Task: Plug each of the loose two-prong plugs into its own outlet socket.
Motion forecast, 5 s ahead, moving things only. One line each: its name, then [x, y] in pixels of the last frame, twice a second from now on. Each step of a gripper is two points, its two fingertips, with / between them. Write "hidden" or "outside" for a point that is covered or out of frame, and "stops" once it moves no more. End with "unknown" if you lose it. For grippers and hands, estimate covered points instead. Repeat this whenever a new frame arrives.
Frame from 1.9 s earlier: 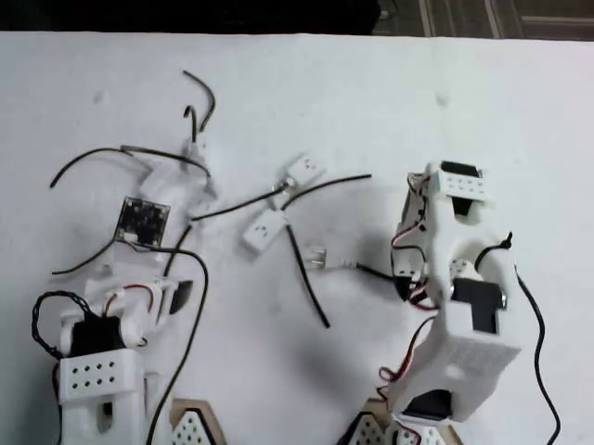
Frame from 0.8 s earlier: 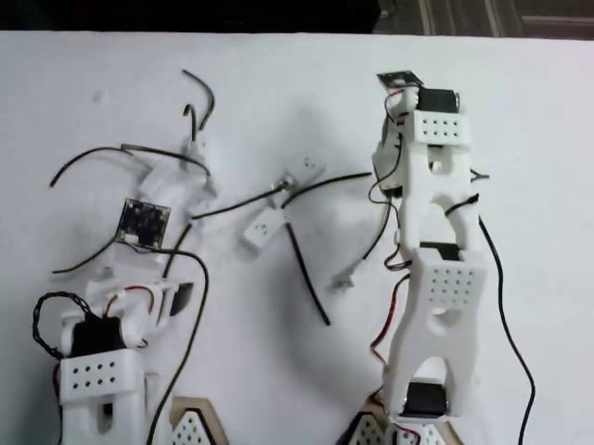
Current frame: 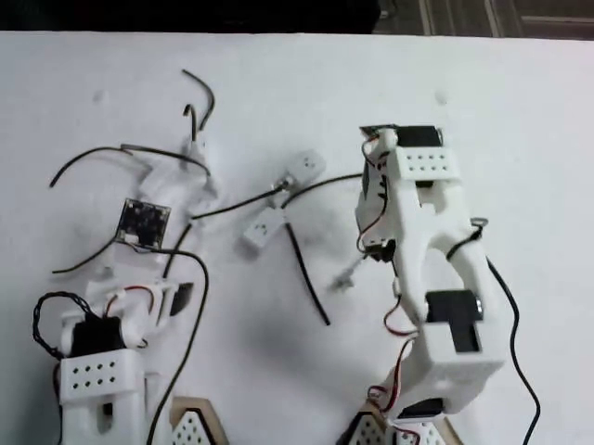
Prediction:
white plug with black cord: [371, 246] [371, 246] [366, 245] [358, 243] [340, 220] [321, 195] [309, 177] [300, 185] [288, 198] [258, 217] [243, 239]
left gripper: [148, 264]/[186, 285] [148, 264]/[186, 285] [148, 264]/[186, 285] [148, 264]/[186, 285] [148, 264]/[186, 285] [148, 264]/[186, 285] [148, 264]/[186, 285] [145, 254]/[184, 271] [148, 231]/[188, 241] [180, 224]/[210, 231] [214, 227]/[236, 232]
right gripper: [376, 257]/[404, 252] [366, 258]/[396, 251] [352, 270]/[379, 261] [335, 286]/[357, 276] [333, 273]/[352, 264] [331, 258]/[349, 250] [328, 247]/[344, 240] [315, 251]/[331, 244] [297, 261]/[314, 254] [268, 271]/[285, 262] [248, 280]/[266, 271]

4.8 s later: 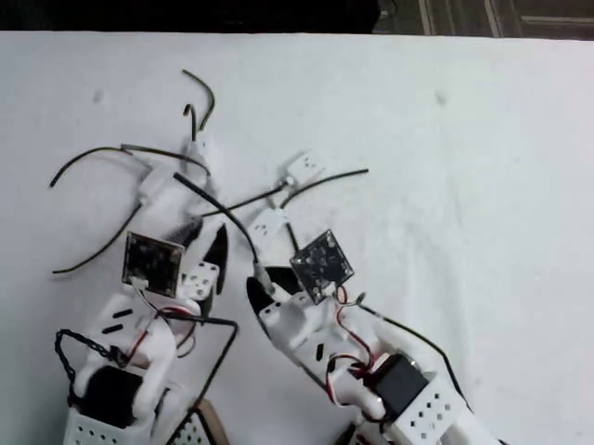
white plug with black cord: [239, 230] [251, 258] [259, 287] [316, 250] [366, 226] [391, 220] [393, 219] stops
white socket with black cord: [271, 190] [271, 190] [271, 190] [271, 190] [271, 190] [271, 190] hidden hidden hidden hidden [206, 172]
white socket with curved black cord: [296, 200] [296, 200] [296, 200] [296, 200] [296, 200] [296, 200] [295, 199] [293, 199] [290, 195] [285, 189] [308, 188]
left gripper: [201, 219]/[225, 223] [240, 243]/[259, 249] [246, 254]/[264, 265] [205, 227]/[230, 235] [200, 232]/[232, 242] [237, 190]/[265, 211] [258, 184]/[280, 202] [278, 178]/[295, 192] [283, 166]/[297, 177] [278, 148]/[290, 159] [251, 151]/[264, 161]
right gripper: [249, 277]/[266, 268] [246, 286]/[265, 276] [247, 295]/[266, 285] [294, 245]/[310, 237] [339, 218]/[354, 219] [362, 204]/[376, 208] [365, 202]/[378, 206] stops

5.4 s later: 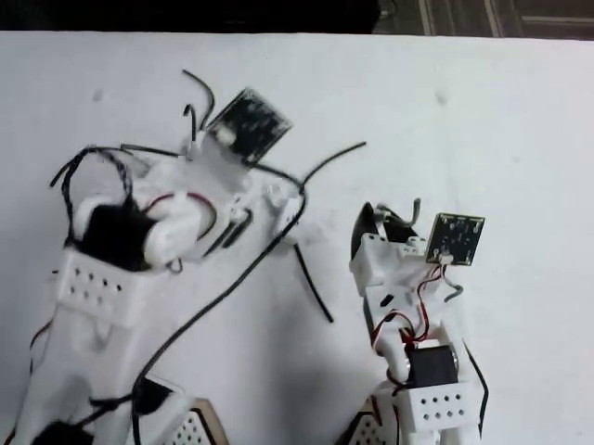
white plug with black cord: [396, 220] [396, 220] [396, 220] [396, 220] [393, 220] [386, 222] [385, 223] [384, 223] [384, 223] [383, 223] [330, 243]
white socket with black cord: hidden hidden hidden [227, 330] [227, 330] [227, 330] [227, 330] [225, 328] [215, 312] [213, 306] [213, 306]
left gripper: [227, 190]/[240, 200] [216, 226]/[229, 237] [202, 248]/[224, 273] [195, 258]/[230, 303] [203, 273]/[235, 317] [206, 278]/[237, 321] [216, 287]/[245, 325] [235, 300]/[254, 324] [232, 284]/[250, 304] [210, 258]/[237, 281] [167, 258]/[199, 282]
right gripper: [368, 202]/[381, 206] [368, 203]/[381, 206] [368, 203]/[381, 207] [368, 203]/[381, 207] [364, 204]/[377, 208] [357, 206]/[370, 210] [356, 208]/[369, 211] [355, 209]/[368, 211] [355, 209]/[368, 211] [354, 209]/[367, 211] [304, 234]/[319, 231]

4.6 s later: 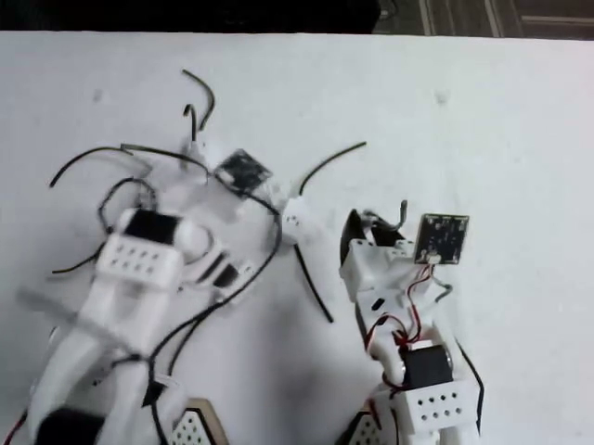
white plug with black cord: [382, 223] [316, 248] [272, 257] [249, 263] [241, 266] [232, 270] [232, 267] [235, 269] [236, 263] [233, 234] [241, 201]
white socket with black cord: [213, 306] [213, 306] [215, 306] [215, 306] [215, 306] [215, 306] [217, 306] [218, 306] [217, 297] [216, 273] [222, 249]
left gripper: [205, 252]/[234, 277] [158, 260]/[190, 284] [150, 270]/[184, 290] [147, 273]/[181, 292] [147, 273]/[181, 292] [147, 273]/[181, 292] [147, 273]/[181, 292] [147, 273]/[181, 292] [144, 273]/[179, 290] [138, 271]/[174, 287] [138, 271]/[174, 288]
right gripper: [354, 209]/[367, 211] [291, 240]/[307, 235] [256, 255]/[272, 249] [240, 264]/[256, 256] [237, 267]/[252, 259] [233, 271]/[248, 261] [233, 265]/[248, 257] [235, 263]/[250, 256] [235, 258]/[250, 251] [234, 240]/[250, 232] [252, 227]/[274, 216]

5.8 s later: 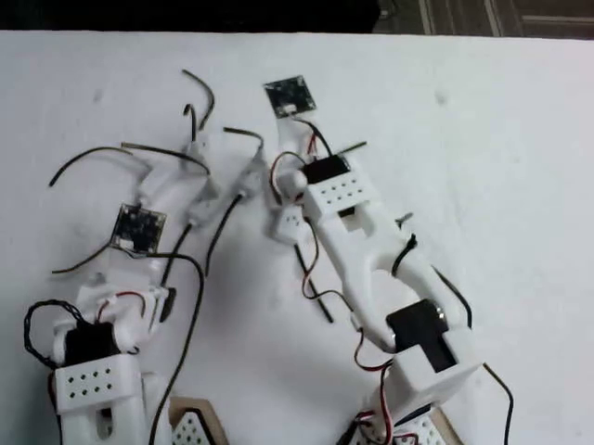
white socket with curved black cord: [308, 188] [309, 189] [277, 185] [247, 184] [258, 197] [272, 204] [271, 205] [268, 207] [260, 226] [251, 255] [252, 242]
left gripper: [138, 273]/[175, 289] [138, 273]/[175, 289] [138, 273]/[175, 289] [138, 273]/[175, 289] [138, 273]/[175, 289] [138, 273]/[175, 289] [138, 273]/[175, 289] [138, 273]/[175, 289] [138, 273]/[175, 289] [131, 272]/[169, 287] [112, 270]/[154, 280]
right gripper: [280, 206]/[313, 192] [278, 227]/[305, 219] [265, 235]/[287, 226] [252, 244]/[278, 226] [249, 257]/[298, 222] [254, 262]/[304, 231] [260, 268]/[297, 243] [268, 258]/[290, 244] [267, 269]/[287, 254] [266, 295]/[286, 278] [268, 286]/[289, 269]

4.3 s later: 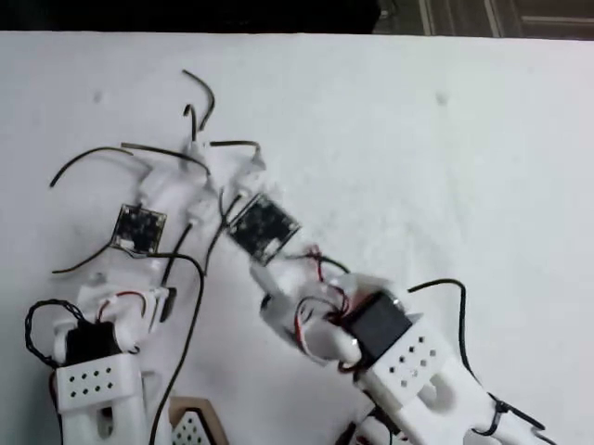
white socket with curved black cord: [251, 260] [251, 247] [252, 235] [253, 227] [255, 228] [255, 229] [255, 229] [255, 228] [253, 224] stops
left gripper: [138, 273]/[175, 289] [119, 271]/[160, 283] [100, 269]/[145, 276] [93, 267]/[141, 274] [105, 268]/[176, 291] [123, 253]/[193, 285] [184, 234]/[264, 264] [227, 245]/[298, 255] [243, 247]/[302, 262] [248, 245]/[300, 270] [247, 242]/[275, 292]
right gripper: [265, 299]/[285, 282] [267, 289]/[288, 273] [269, 280]/[291, 263] [271, 271]/[298, 252] [325, 245]/[356, 230] [372, 233]/[406, 227] [394, 222]/[429, 219] stops

